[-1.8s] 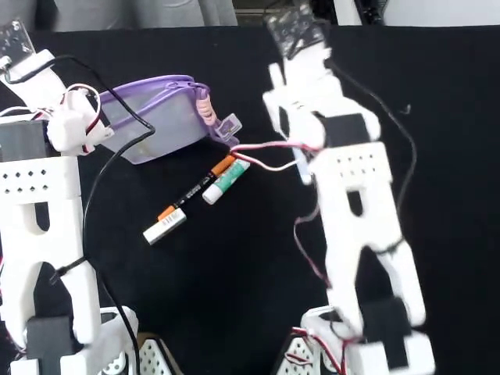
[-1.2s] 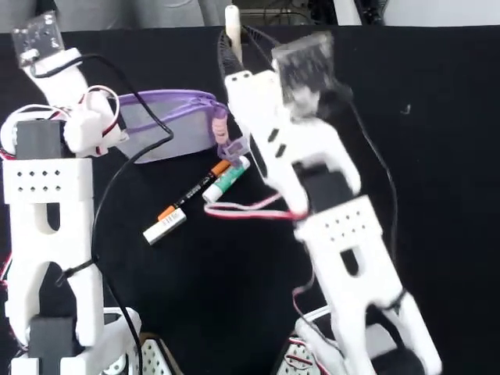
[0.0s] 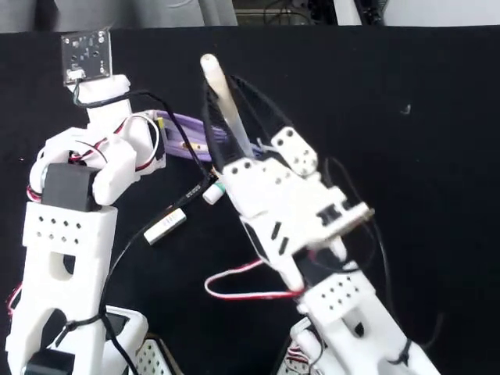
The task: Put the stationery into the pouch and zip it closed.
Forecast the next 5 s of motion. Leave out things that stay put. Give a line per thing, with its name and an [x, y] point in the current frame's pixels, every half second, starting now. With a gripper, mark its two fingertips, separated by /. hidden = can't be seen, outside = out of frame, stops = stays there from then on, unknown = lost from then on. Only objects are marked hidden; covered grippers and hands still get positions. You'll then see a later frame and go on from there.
purple mesh pouch: [205, 139] [198, 138] [200, 134] [200, 134] [197, 133] [195, 130] [185, 130] [128, 120] [73, 112] stops
cream pen: [230, 110] [223, 125] [227, 117] [223, 114] [205, 104] [190, 106] [192, 133] hidden hidden hidden hidden
left gripper: [160, 136]/[161, 128] [152, 136]/[152, 128] [152, 135]/[152, 127] [154, 136]/[155, 128] [153, 135]/[153, 127] [150, 133]/[150, 125] [140, 134]/[140, 126] [86, 133]/[84, 126] [35, 134]/[31, 127] stops
right gripper: [206, 82]/[229, 76] [204, 105]/[224, 95] [212, 103]/[236, 95] [209, 99]/[232, 91] [190, 89]/[211, 81] [174, 94]/[195, 86] [175, 91]/[202, 69] [194, 88]/[222, 71] [211, 97]/[240, 86] [212, 142]/[239, 131] [211, 160]/[234, 160]

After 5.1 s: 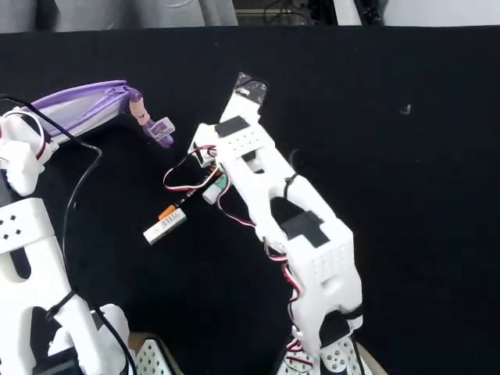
purple mesh pouch: [77, 111] [78, 111] [78, 111] [115, 115] [151, 121] [167, 129] [167, 130] [167, 130] [168, 130] stops
black marker with orange caps: [196, 187] [196, 187] [198, 190] [235, 123] [267, 61] [282, 40] [292, 42] [292, 59] [284, 69] [274, 62] [265, 56]
green and white glue stick: [227, 180] [239, 194] stops
white eraser with barcode: [165, 227] [165, 227] [175, 242] stops
left gripper: [37, 133]/[34, 126] [39, 132]/[35, 125] [39, 132]/[35, 125] [72, 131]/[69, 124] [107, 132]/[105, 124] [123, 136]/[121, 128] [123, 136]/[121, 128] [123, 136]/[121, 128] [123, 136]/[122, 128] stops
right gripper: [210, 162]/[233, 165] [211, 162]/[227, 167] [210, 157]/[221, 160] [250, 87]/[261, 89] [285, 24]/[298, 23] [304, 5]/[321, 3] [313, 2]/[336, 0] [304, 16]/[329, 17] [290, 28]/[315, 31] [282, 25]/[307, 25] [274, 21]/[299, 19]

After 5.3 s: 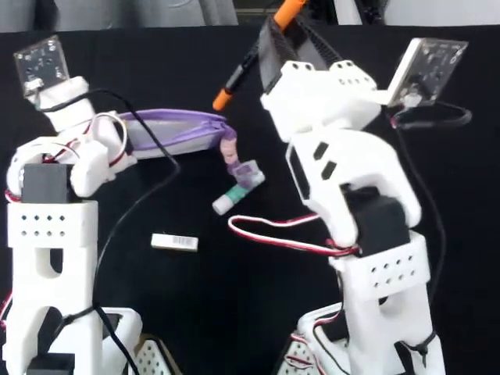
purple mesh pouch: [172, 133] [191, 136] [191, 136] [191, 136] [191, 136] [191, 136] [191, 136] [183, 134] [164, 128] [149, 123] [134, 119]
black marker with orange caps: [259, 52] [229, 56] [197, 81] [191, 99] [206, 102] [212, 107] [198, 116] [187, 122] hidden hidden hidden
left gripper: [128, 138]/[127, 130] [146, 138]/[146, 130] [146, 138]/[146, 130] [146, 138]/[146, 130] [146, 138]/[146, 130] [146, 138]/[146, 130] [146, 138]/[146, 130] [139, 137]/[139, 130] [122, 135]/[120, 127] [107, 133]/[105, 125] [92, 131]/[90, 123]
right gripper: [269, 19]/[294, 16] [234, 32]/[259, 29] [193, 70]/[216, 62] [183, 97]/[204, 84] [202, 99]/[228, 87] [211, 101]/[242, 92] [197, 108]/[226, 100] [196, 109]/[230, 95] [234, 90]/[296, 68] [238, 119]/[291, 101] [243, 148]/[285, 134]

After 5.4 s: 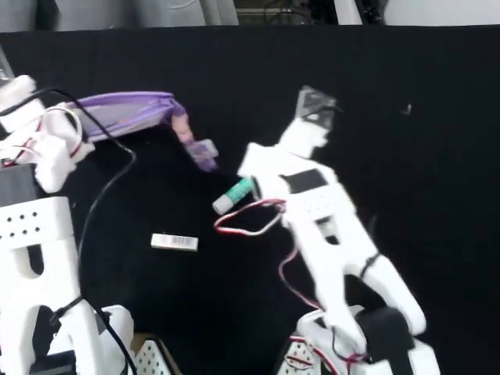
purple mesh pouch: [122, 115] [114, 112] [114, 112] [118, 114] [122, 116] [166, 122] [177, 125] [172, 127] [168, 128] [164, 131] [161, 138]
black marker with orange caps: [125, 122] [117, 118] [117, 118] [120, 120] [123, 121] [166, 129] [176, 133] hidden hidden hidden hidden
green and white glue stick: [238, 192] [238, 192] [237, 191] [234, 187] [231, 183] [265, 100] [271, 48] [236, 70] [201, 92] [175, 114] [162, 134]
left gripper: [80, 130]/[77, 122] [73, 128]/[70, 120] [73, 128]/[70, 120] [77, 129]/[75, 121] [81, 130]/[79, 122] [123, 130]/[121, 123] [133, 131]/[131, 123] [129, 133]/[127, 125] [124, 134]/[123, 126] [121, 136]/[119, 128] [118, 137]/[116, 129]
right gripper: [247, 172]/[281, 160] [234, 184]/[259, 186] [227, 187]/[247, 196] [226, 181]/[244, 188] [224, 176]/[241, 180] [260, 87]/[278, 93] [266, 38]/[291, 37] [230, 62]/[255, 59] [194, 85]/[218, 81] [167, 110]/[190, 102] [152, 139]/[173, 123]

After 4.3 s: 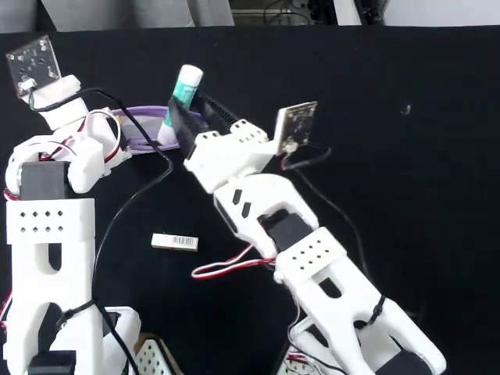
purple mesh pouch: [165, 129] [162, 135] [159, 141] [157, 137] [154, 127] [131, 120] [114, 112] [83, 114] [54, 114] [36, 113] [36, 113]
cream pen: hidden hidden hidden hidden [155, 127] [131, 121] [116, 116] [86, 119] [56, 118] [38, 118] [38, 118]
green and white glue stick: [180, 105] [167, 126] [155, 146] [151, 146] [131, 134] [109, 130] [97, 130] [69, 136] [42, 136] [27, 136] [27, 136]
left gripper: [122, 135]/[120, 127] [119, 136]/[117, 129] [116, 138]/[114, 130] [112, 136]/[111, 128] [112, 135]/[110, 127] [88, 134]/[86, 126] [76, 135]/[72, 128] [45, 139]/[41, 132] [19, 141]/[15, 135] [4, 143]/[0, 137] [4, 143]/[0, 137]
right gripper: [173, 99]/[197, 94] [158, 127]/[180, 114] [144, 155]/[163, 135] [150, 166]/[171, 140] [150, 166]/[183, 119] [172, 121]/[217, 84] [204, 142]/[244, 119] [173, 237]/[195, 210] [170, 247]/[185, 221] [169, 252]/[177, 229] [170, 247]/[173, 232]

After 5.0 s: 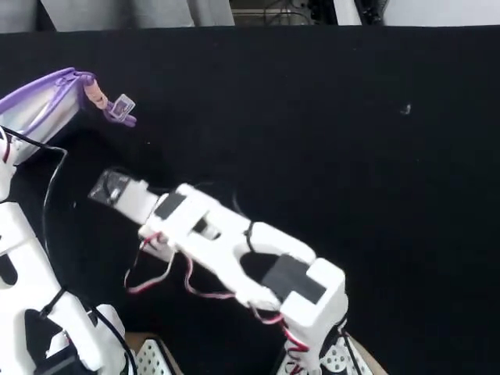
purple mesh pouch: [36, 113] [81, 110] [125, 107] [158, 116] [182, 133] [181, 134] [180, 135] [174, 133] [165, 130] [158, 127] [158, 127]
cream pen: [38, 118] [83, 115] [127, 111] hidden hidden hidden hidden hidden hidden hidden hidden
green and white glue stick: [27, 136] [68, 128] [109, 121] [138, 122] [159, 129] [158, 130] [157, 131] [153, 130] [146, 128] [141, 127] [141, 127]
white eraser with barcode: hidden hidden [286, 102] [254, 97] [200, 89] [177, 112] [175, 109] [176, 121] [172, 128] [165, 129] [165, 129]
left gripper: [4, 143]/[0, 137] [43, 134]/[40, 127] [83, 124]/[79, 117] [113, 125]/[111, 117] [138, 134]/[137, 126] [138, 134]/[137, 126] [137, 135]/[136, 127] [131, 135]/[129, 127] [121, 135]/[119, 127] [113, 135]/[110, 127] [113, 135]/[110, 127]
right gripper: [170, 247]/[173, 232] [210, 182]/[223, 170] [250, 117]/[273, 108] [234, 85]/[259, 75] [180, 73]/[202, 62] [160, 103]/[179, 88] [158, 98]/[177, 85] [161, 105]/[191, 84] [175, 106]/[212, 78] [197, 119]/[234, 89] [205, 147]/[238, 117]

